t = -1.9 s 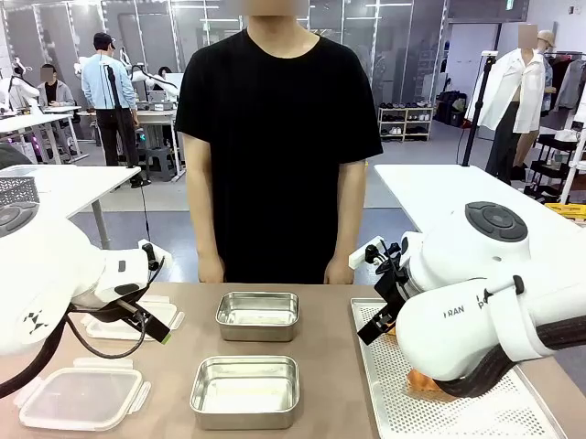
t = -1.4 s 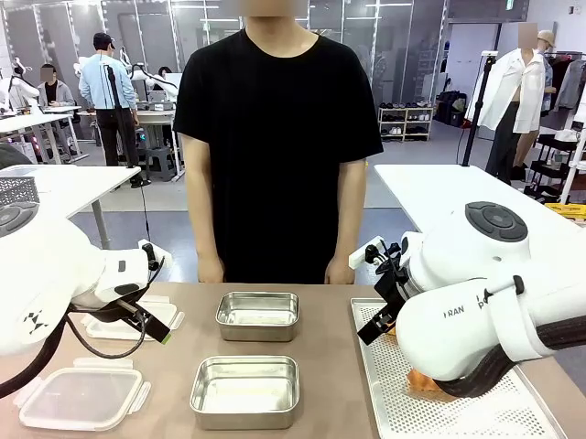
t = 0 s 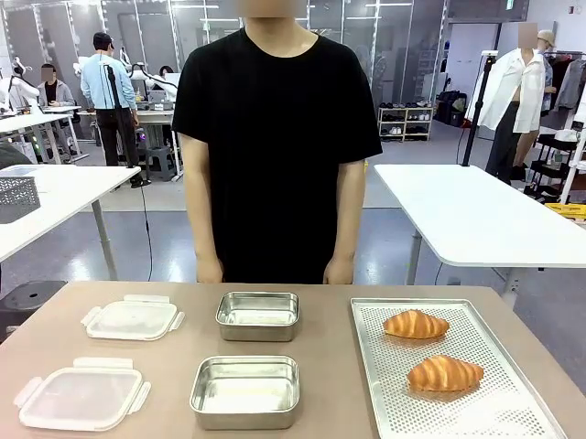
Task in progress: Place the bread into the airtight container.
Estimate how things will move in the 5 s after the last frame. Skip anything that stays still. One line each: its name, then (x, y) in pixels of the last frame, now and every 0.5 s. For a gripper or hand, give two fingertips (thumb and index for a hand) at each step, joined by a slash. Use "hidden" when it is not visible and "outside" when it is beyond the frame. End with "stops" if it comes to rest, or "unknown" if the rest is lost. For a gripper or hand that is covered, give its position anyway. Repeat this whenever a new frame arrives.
robot's right gripper: outside outside outside (582, 122)/(582, 163) (471, 223)/(491, 261) (446, 291)/(462, 328) (449, 322)/(465, 357) (446, 337)/(460, 373) (436, 345)/(447, 381) (437, 357)/(448, 393) (437, 369)/(444, 396)

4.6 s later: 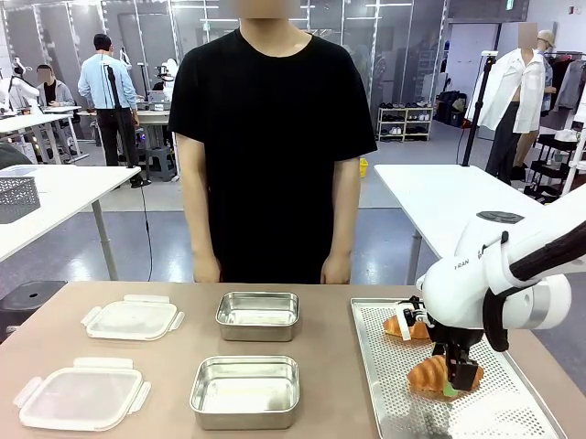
larger golden croissant: (445, 374) (445, 374) (446, 366) (440, 320) (363, 314) (281, 330) (265, 345) (251, 359) (249, 368) (246, 382) (242, 396)
robot's right gripper: (438, 358)/(448, 394) (437, 370)/(443, 393) (437, 365)/(442, 380) (429, 325)/(433, 339) (363, 315)/(362, 332) (286, 330)/(281, 347) (259, 346)/(254, 363) (254, 359)/(249, 376) (253, 363)/(245, 386) (254, 357)/(241, 391) (251, 353)/(237, 391)

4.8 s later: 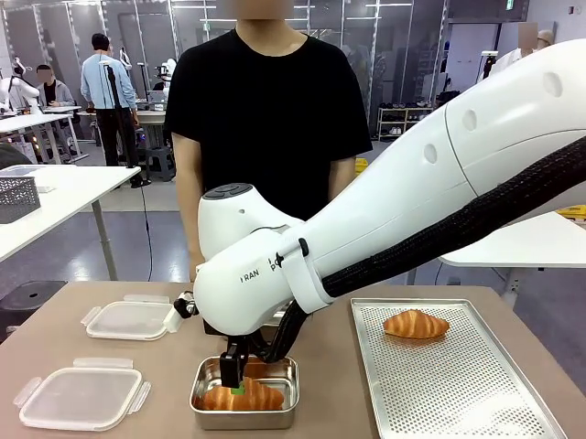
larger clear plastic lid: (82, 396) (82, 396) (82, 396) (82, 396) (82, 396) (82, 396) (82, 396) (125, 342) (175, 297) (210, 339) (244, 382)
human hand on the left: (214, 285)/(208, 295) (214, 285)/(208, 295) (215, 285)/(209, 295) (216, 284)/(210, 294) (217, 282)/(211, 292) (170, 279)/(164, 291) (122, 336)/(109, 349) (138, 301)/(130, 321) (166, 264)/(162, 289) (179, 319)/(168, 342) (192, 375)/(174, 396)
human hand on the right: (318, 284)/(325, 294) (318, 284)/(325, 294) (319, 284)/(326, 294) (320, 284)/(327, 294) (325, 283)/(332, 293) (341, 282)/(347, 291) (323, 280)/(329, 289) (289, 261)/(294, 277) (263, 255)/(269, 278) (276, 322)/(287, 339) (288, 390)/(305, 401)
robot's right gripper: (252, 354)/(238, 391) (252, 353)/(238, 391) (252, 353)/(238, 391) (251, 353)/(237, 391) (295, 301)/(281, 338) (387, 275)/(381, 307) (440, 279)/(432, 309) (456, 295)/(444, 315) (415, 268)/(401, 285) (398, 242)/(384, 255) (582, 251)/(568, 249)

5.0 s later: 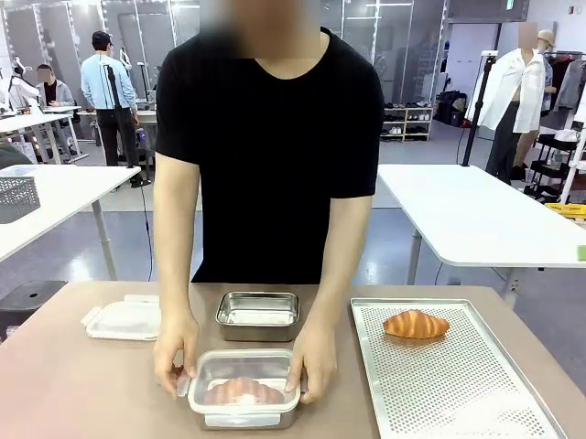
human hand on the left: (192, 375)/(174, 396) (204, 391)/(189, 412) (215, 406)/(204, 427) (219, 403)/(206, 435) (193, 344)/(182, 379) (165, 270)/(163, 291) (190, 275)/(185, 288) (214, 273)/(209, 279) (228, 271)/(222, 278) (229, 275)/(223, 283) (221, 277)/(215, 285)
human hand on the right: (288, 390)/(305, 401) (273, 396)/(289, 415) (258, 403)/(273, 430) (260, 403)/(271, 437) (327, 340)/(339, 368) (395, 257)/(413, 268) (346, 272)/(357, 280) (325, 279)/(333, 285) (331, 278)/(338, 284) (325, 280)/(331, 286) (316, 279)/(322, 286)
robot's right gripper: (582, 251)/(568, 249) outside outside outside outside outside outside outside (474, 238)/(482, 271) (434, 276)/(450, 308) (429, 286)/(443, 317)

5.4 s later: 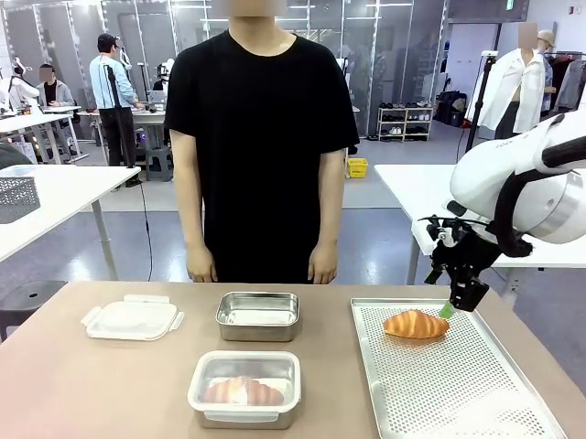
smaller golden croissant: (416, 325) (416, 325) (416, 325) (415, 322) (413, 316) (411, 309) (374, 288) (320, 284) (276, 291) (259, 298) (254, 304)
robot's right gripper: (428, 285)/(442, 316) (408, 298)/(417, 325) (415, 302)/(422, 327) (413, 311)/(420, 335) (412, 324)/(417, 340) (408, 309)/(412, 324) (375, 283)/(376, 299) (316, 281)/(316, 298) (279, 287)/(277, 303) (257, 295)/(254, 310) (256, 299)/(253, 316)

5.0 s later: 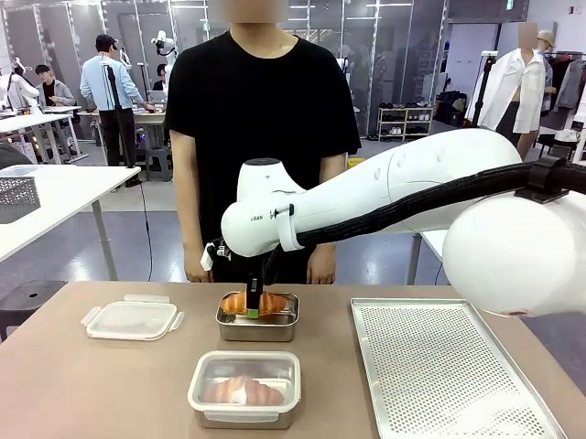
smaller golden croissant: (254, 304) (260, 318) stops
smaller clear plastic lid: (133, 319) (133, 319) (133, 319) (133, 319) (133, 319) (140, 314) (176, 287) (213, 260) (242, 265) (257, 307) (258, 308)
human hand on the left: (211, 279)/(206, 286) (213, 279)/(208, 286) (216, 279)/(211, 286) (217, 279)/(211, 286) (217, 279)/(211, 286) (218, 275)/(211, 283) (220, 258)/(214, 269) (222, 241)/(216, 254) (223, 253)/(213, 266) (223, 299)/(203, 312) (224, 300)/(201, 322)
human hand on the right: (308, 281)/(313, 287) (309, 281)/(315, 287) (312, 282)/(318, 288) (313, 281)/(319, 288) (314, 281)/(320, 288) (311, 277)/(317, 285) (293, 260)/(295, 270) (275, 243)/(273, 255) (274, 257)/(277, 269) (292, 307)/(311, 318) (291, 306)/(309, 327)
robot's right gripper: (256, 299)/(253, 316) (260, 294)/(255, 316) (260, 290)/(255, 313) (260, 291)/(255, 315) (260, 291)/(255, 315) (306, 256)/(299, 276) (442, 225)/(426, 246) outside/(560, 229) outside outside outside

